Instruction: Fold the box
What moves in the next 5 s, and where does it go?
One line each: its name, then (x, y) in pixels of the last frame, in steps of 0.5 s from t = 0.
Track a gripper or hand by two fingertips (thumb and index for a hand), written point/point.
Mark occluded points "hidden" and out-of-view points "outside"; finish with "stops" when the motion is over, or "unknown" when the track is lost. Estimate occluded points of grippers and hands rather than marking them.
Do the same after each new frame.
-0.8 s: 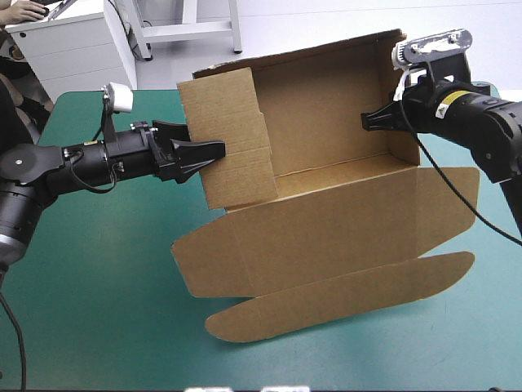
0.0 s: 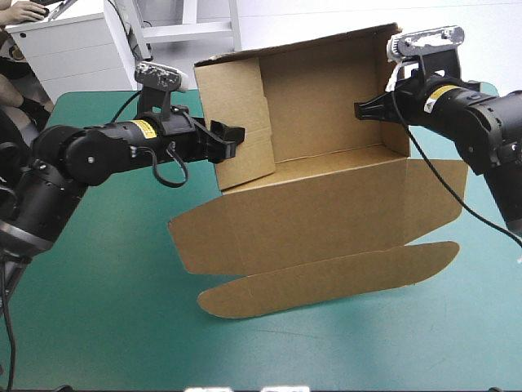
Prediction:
brown cardboard box: (313, 176) (311, 174) (309, 206) (305, 250) (299, 267) (292, 272) (288, 274) (288, 274) (288, 274) (292, 276) (313, 269)
left gripper: (244, 134)/(236, 132) (232, 130)/(225, 129) (228, 141)/(221, 140) (232, 170)/(225, 168) (234, 190)/(220, 186) (234, 202)/(209, 195) (224, 189)/(192, 181) (192, 177)/(159, 167) (148, 244)/(113, 230) (131, 314)/(96, 298) (128, 315)/(91, 300)
right gripper: (385, 106)/(392, 105) (385, 109)/(392, 108) (377, 125)/(384, 124) (364, 156)/(370, 155) (347, 178)/(366, 175) (329, 194)/(367, 189) (329, 190)/(376, 182) (343, 170)/(391, 161) (341, 177)/(387, 169) (333, 197)/(365, 191) (351, 182)/(360, 180)

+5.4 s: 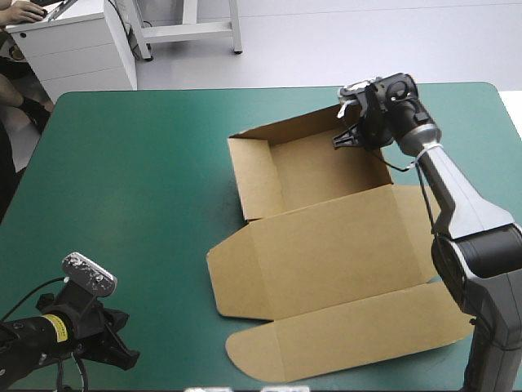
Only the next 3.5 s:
brown cardboard box: (334, 248) (385, 209) (426, 196) (427, 205) stops
left gripper: (128, 315)/(91, 300) (128, 315)/(91, 300) (128, 315)/(91, 300) (128, 315)/(91, 300) (129, 313)/(92, 298) (133, 302)/(93, 289) (132, 293)/(92, 281) (138, 298)/(101, 286)
right gripper: (369, 149)/(377, 147) outside outside (508, 132)/(520, 142) (499, 119)/(516, 128) (444, 132)/(486, 135) (397, 170)/(441, 163) (411, 246)/(459, 235)
human hand: (35, 20)/(44, 14) (35, 21)/(44, 15) (34, 22)/(43, 16) (35, 22)/(44, 15) (33, 19)/(42, 12) (20, 15)/(29, 7) (5, 19)/(11, 11) (2, 20)/(7, 13)

